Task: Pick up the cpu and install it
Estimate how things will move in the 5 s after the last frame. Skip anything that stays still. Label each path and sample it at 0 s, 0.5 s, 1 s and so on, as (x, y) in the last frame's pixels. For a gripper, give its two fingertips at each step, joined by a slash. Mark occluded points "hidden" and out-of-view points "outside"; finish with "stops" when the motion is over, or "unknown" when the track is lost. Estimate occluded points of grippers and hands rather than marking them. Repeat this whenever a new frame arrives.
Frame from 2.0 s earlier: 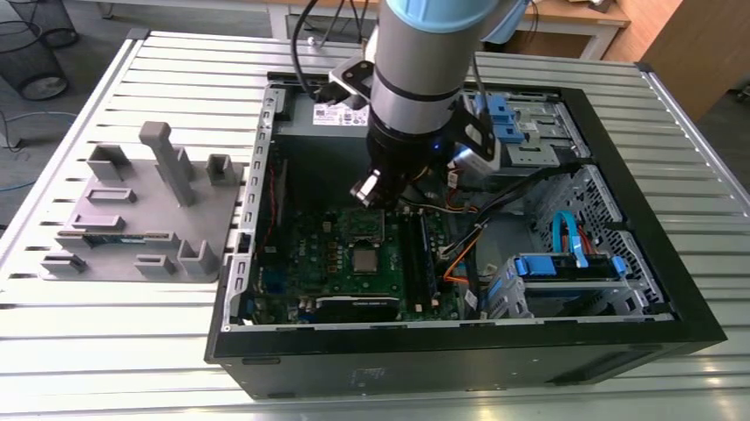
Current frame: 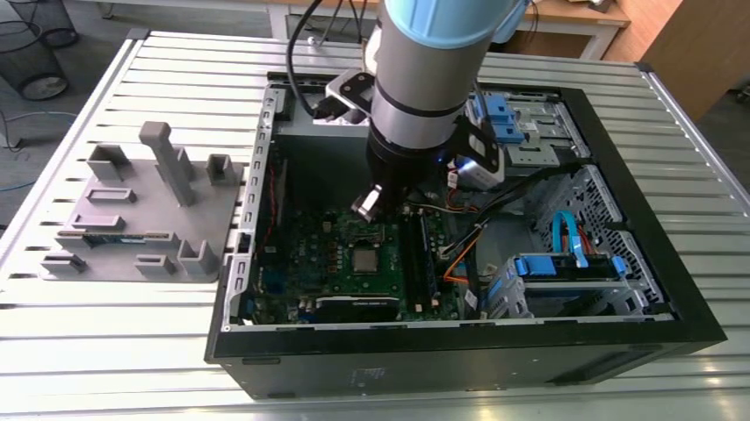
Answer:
metal CPU socket cover: (364, 230) (364, 253) (364, 259) stops

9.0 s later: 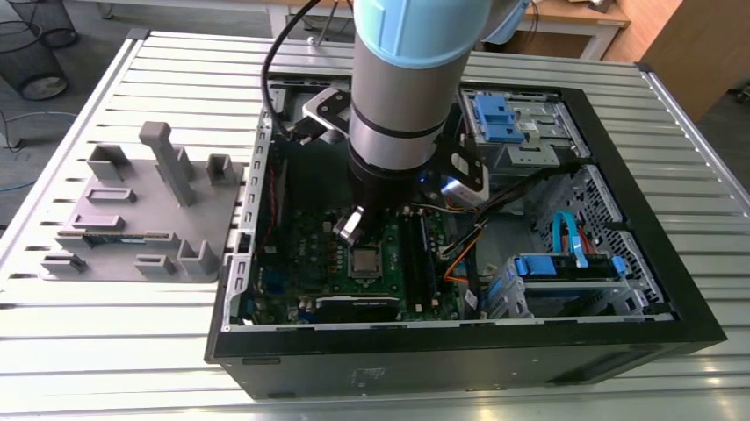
gripper: (376, 239)/(376, 240) (376, 240)/(376, 240) (376, 240)/(376, 240) (376, 239)/(376, 239) (377, 235)/(376, 235) (377, 228)/(377, 228) (377, 228)/(377, 228) (377, 227)/(377, 227) (377, 221)/(377, 221) (377, 214)/(376, 214) (378, 211)/(378, 212)

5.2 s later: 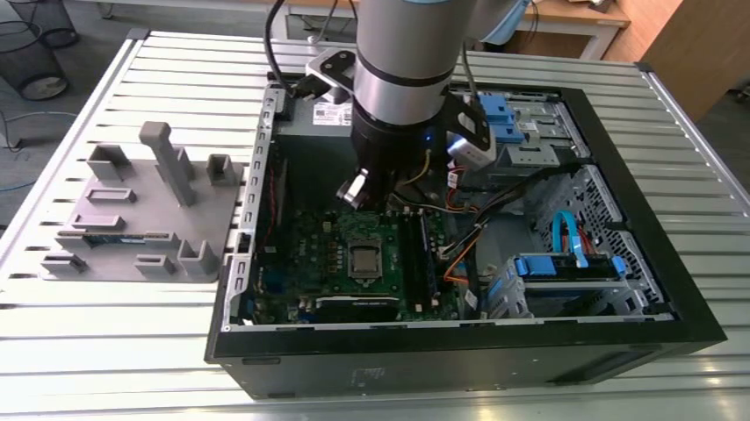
gripper: (379, 210)/(379, 211) (379, 206)/(379, 207) (383, 204)/(382, 205) (386, 201)/(385, 202) (387, 198)/(387, 198) stops

